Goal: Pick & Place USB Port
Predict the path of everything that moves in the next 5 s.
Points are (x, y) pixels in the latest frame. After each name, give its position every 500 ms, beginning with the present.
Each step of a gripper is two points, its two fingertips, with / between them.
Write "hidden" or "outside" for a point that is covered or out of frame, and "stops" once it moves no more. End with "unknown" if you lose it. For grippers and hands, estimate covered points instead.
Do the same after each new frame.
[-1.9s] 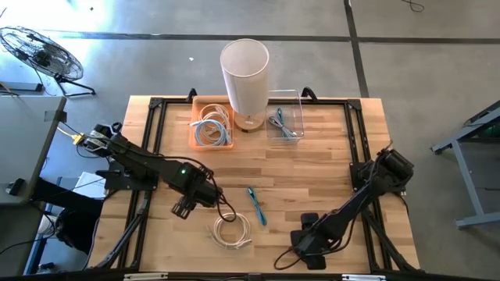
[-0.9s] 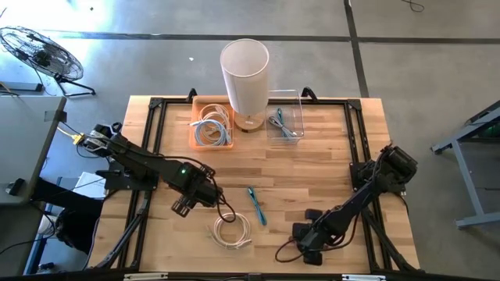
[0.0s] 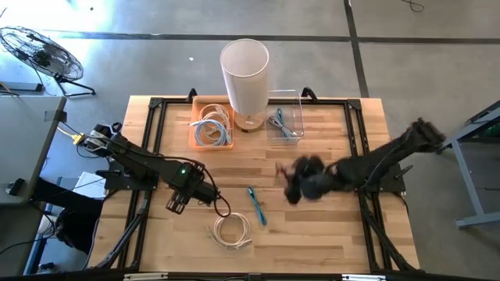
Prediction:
pink bundled cable: (285, 176) (291, 127) stops
teal bundled cable: (257, 206) (257, 206) (257, 206) (257, 206) (257, 206) (257, 206) (257, 206) (257, 207) (258, 207) (258, 205) (261, 192)
robot's left gripper: (191, 184)/(186, 194) (191, 183)/(185, 193) (193, 180)/(187, 190) (196, 180)/(190, 189) (221, 185)/(212, 192) (240, 190)/(232, 197) (256, 193)/(247, 200) (259, 196)/(251, 203) (259, 198)/(251, 204) (253, 203)/(252, 204) (251, 193)/(250, 194)
robot's right gripper: (286, 180)/(286, 180) (290, 128)/(290, 128) (287, 120)/(291, 118) (281, 111)/(289, 105) (279, 162)/(278, 151) (289, 192)/(285, 178) (293, 200)/(289, 185) (297, 199)/(293, 183) stops

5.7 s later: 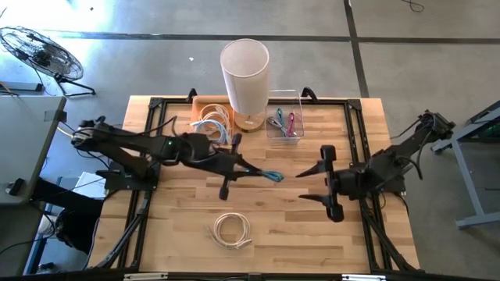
teal bundled cable: (265, 174) (264, 173) (270, 160) (274, 156) (277, 151) (278, 154) (279, 159) (281, 160) (283, 161) (284, 162) (287, 162)
robot's left gripper: (262, 174)/(261, 176) (263, 170)/(263, 172) (269, 159)/(269, 160) (276, 155)/(275, 156) (277, 157)/(277, 158) (277, 159)/(276, 160) (277, 160)/(276, 161) (278, 158)/(277, 159) (280, 160)/(280, 161) (280, 160)/(280, 161) (278, 161)/(275, 169)
robot's right gripper: (299, 196)/(296, 178) (301, 189)/(301, 170) (292, 173)/(292, 154) (279, 172)/(278, 154) (278, 166)/(277, 148) (276, 157)/(276, 140) (278, 164)/(277, 147) (276, 166)/(275, 152) (273, 169)/(271, 156) (272, 165)/(271, 163) (276, 165)/(276, 163)

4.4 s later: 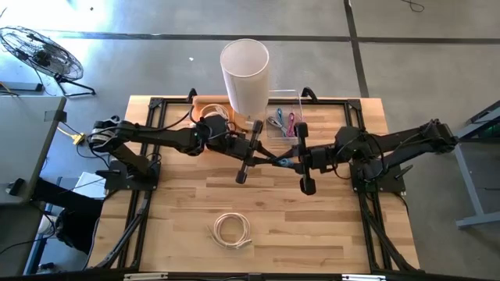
teal bundled cable: (284, 162) (286, 162) (292, 139) (292, 126) (290, 117) (285, 124) stops
robot's left gripper: (280, 160)/(280, 161) (279, 160)/(277, 167) (267, 178)/(261, 187) (261, 165)/(257, 173) (245, 161)/(241, 168) (240, 157)/(237, 165) (233, 158)/(229, 165) (211, 174)/(207, 181) (213, 187)/(213, 194) (221, 211)/(222, 217) (223, 215)/(225, 221)
robot's right gripper: (272, 165)/(271, 163) (275, 165)/(274, 163) (287, 134)/(287, 133) (280, 117)/(280, 116) (285, 106)/(286, 106) (282, 108)/(287, 106) (281, 105)/(287, 101) (287, 126)/(287, 118) (295, 151)/(293, 140) (298, 171)/(295, 158) (303, 184)/(299, 170)

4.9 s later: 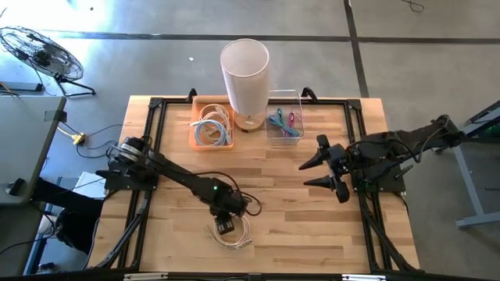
white coiled cable: (231, 231) (228, 228) (224, 225) (219, 219) (215, 199) (212, 157) (208, 130) stops
robot's left gripper: (221, 214)/(223, 220) (225, 216)/(227, 222) (221, 209)/(222, 214) (219, 209)/(219, 210) (217, 189)/(217, 190) (209, 142)/(209, 142) (204, 112)/(204, 113) (203, 110)/(203, 111) (204, 115)/(204, 115) (202, 114)/(203, 119) (194, 115)/(194, 120)
robot's right gripper: (302, 182)/(298, 169) (306, 190)/(301, 176) (307, 191)/(302, 177) (307, 191)/(302, 177) (307, 191)/(302, 177) (302, 177)/(300, 162) (302, 170)/(302, 155) (305, 162)/(306, 147) stops

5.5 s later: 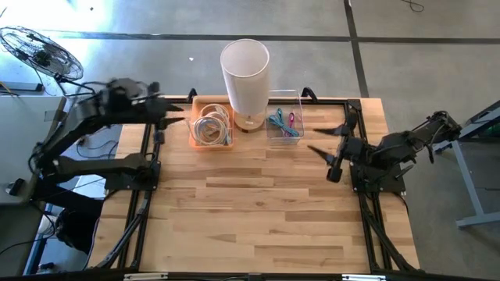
robot's left gripper: (185, 111)/(186, 118) (149, 112)/(151, 120) (141, 126)/(141, 126) (166, 131)/(166, 131) (182, 135)/(182, 135) (190, 138)/(190, 139) (196, 146)/(196, 146) stops
robot's right gripper: (307, 146)/(311, 131) (327, 112)/(334, 101) (337, 108)/(337, 107) (334, 114)/(334, 114) (322, 123)/(322, 123) (299, 131)/(299, 131) (295, 128)/(295, 128) (332, 116)/(332, 116) (347, 129)/(347, 129) (323, 149)/(323, 149) (317, 157)/(317, 157)

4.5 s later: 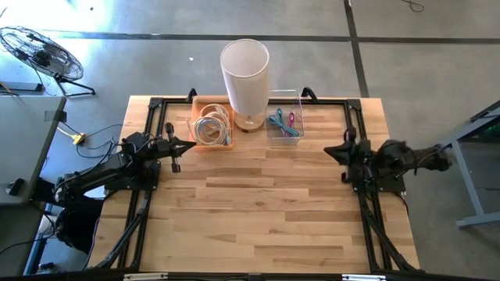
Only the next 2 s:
robot's right gripper: (323, 149)/(323, 149) (317, 157)/(317, 157) (315, 157)/(315, 157) (314, 153)/(314, 153) (313, 151)/(313, 151)

